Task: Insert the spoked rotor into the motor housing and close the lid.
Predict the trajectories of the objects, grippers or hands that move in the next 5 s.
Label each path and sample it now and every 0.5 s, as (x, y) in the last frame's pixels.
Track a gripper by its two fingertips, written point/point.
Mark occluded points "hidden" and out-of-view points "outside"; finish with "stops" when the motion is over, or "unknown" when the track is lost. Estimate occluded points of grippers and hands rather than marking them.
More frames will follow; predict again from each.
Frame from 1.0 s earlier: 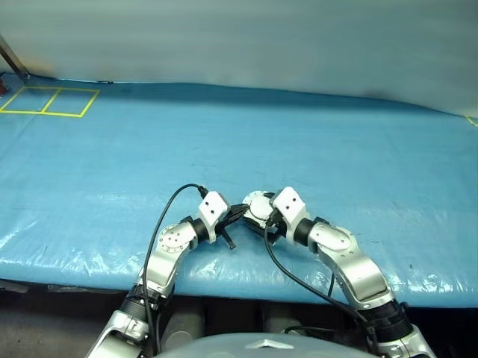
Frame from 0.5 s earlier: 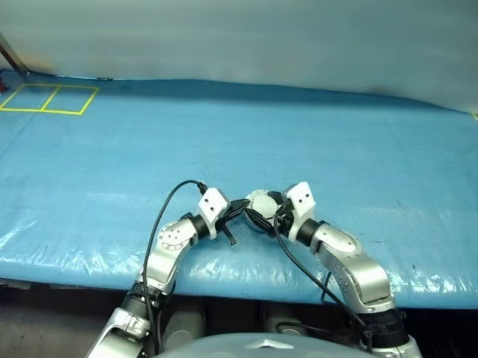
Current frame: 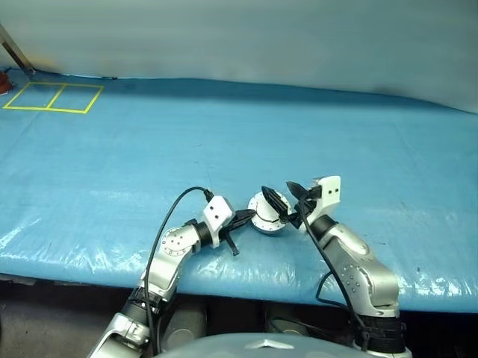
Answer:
round silver motor housing with lid: (269, 212) (269, 212) (268, 210) (265, 207) (260, 203) (254, 201) (252, 187) (247, 169) (238, 170) (230, 170) (221, 173)
left gripper: (255, 213)/(253, 210) (255, 213)/(253, 210) (254, 211)/(252, 209) (252, 210)/(249, 207) (247, 216)/(244, 214) (236, 245)/(233, 243) (223, 214)/(219, 213) (210, 198)/(205, 198) (213, 192)/(209, 195) (216, 185)/(213, 192) (219, 179)/(217, 188)
right gripper: (262, 186)/(287, 182) (281, 209)/(287, 217) (273, 211)/(278, 221) (268, 210)/(273, 220) (272, 205)/(275, 217) (266, 204)/(269, 214) (265, 190)/(268, 201) (262, 171)/(265, 183) (254, 171)/(258, 183) (247, 170)/(251, 182) (239, 172)/(244, 184)

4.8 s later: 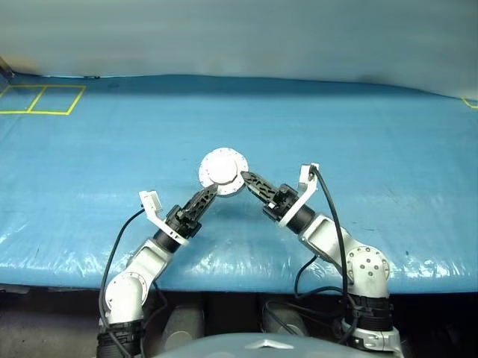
round silver motor housing with lid: (223, 172) (218, 175) (217, 175) (216, 178) (215, 181) (226, 186) (216, 180) (173, 171) (150, 172) (147, 173) (145, 174)
left gripper: (217, 183)/(215, 191) (223, 172)/(220, 184) (219, 173)/(217, 185) (218, 177)/(216, 188) (217, 181)/(215, 192) (228, 187)/(225, 197) (218, 181)/(215, 191) (177, 171)/(175, 180) (154, 168)/(154, 177) (123, 171)/(124, 179) (174, 188)/(164, 182)
right gripper: (241, 172)/(246, 183) (237, 174)/(242, 186) (235, 175)/(240, 186) (234, 175)/(239, 186) (234, 175)/(239, 187) (232, 176)/(237, 188) (226, 180)/(233, 192) (246, 182)/(260, 190) (261, 184)/(278, 188) (258, 187)/(276, 190) (259, 186)/(280, 185)

